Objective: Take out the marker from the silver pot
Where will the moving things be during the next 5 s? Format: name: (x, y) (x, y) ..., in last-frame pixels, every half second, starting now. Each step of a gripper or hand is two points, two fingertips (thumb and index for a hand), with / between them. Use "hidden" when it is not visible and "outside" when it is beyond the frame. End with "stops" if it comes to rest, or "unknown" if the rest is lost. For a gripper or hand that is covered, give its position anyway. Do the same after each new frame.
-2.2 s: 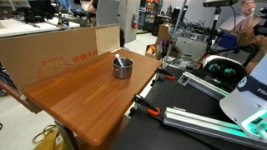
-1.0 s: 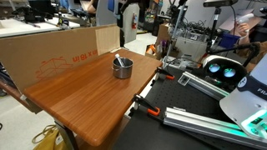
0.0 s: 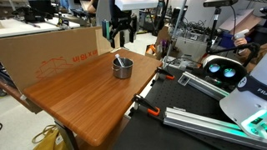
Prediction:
operator's hand: (235, 39)/(245, 40) (236, 44)/(246, 44) (236, 46)/(247, 46) (237, 48)/(247, 47) (236, 48)/(246, 47) (236, 46)/(246, 46) (237, 45)/(247, 45) (237, 41)/(247, 42) (236, 43)/(247, 44) stops
gripper: (131, 42)/(114, 47) (127, 48)/(111, 54) (125, 54)/(110, 60) (123, 57)/(110, 63) (117, 59)/(113, 61) (119, 58)/(113, 61) (125, 55)/(111, 62) (122, 51)/(106, 57) (125, 53)/(110, 59) (121, 56)/(113, 59) (119, 57)/(116, 58)

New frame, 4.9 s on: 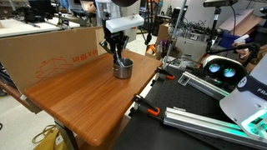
white marker with black cap: (122, 64) (121, 64) (118, 63) (114, 62) (110, 64) (108, 74) (107, 81) (105, 81) stops
operator's hand: (235, 45)/(245, 45) (236, 34)/(246, 37) (234, 36)/(244, 38) (230, 38)/(241, 39) (228, 41)/(239, 42) (229, 48)/(239, 50) (229, 53)/(239, 55) outside outside (231, 52)/(241, 54) (235, 41)/(245, 43)
gripper: (119, 57)/(116, 59) (119, 56)/(116, 58) (115, 40)/(111, 41) (108, 36)/(104, 36) (106, 51)/(101, 52) (103, 64)/(99, 66) (103, 73)/(98, 75) (100, 73)/(97, 75) (103, 71)/(93, 78) (102, 66)/(86, 77) (94, 56)/(74, 67)

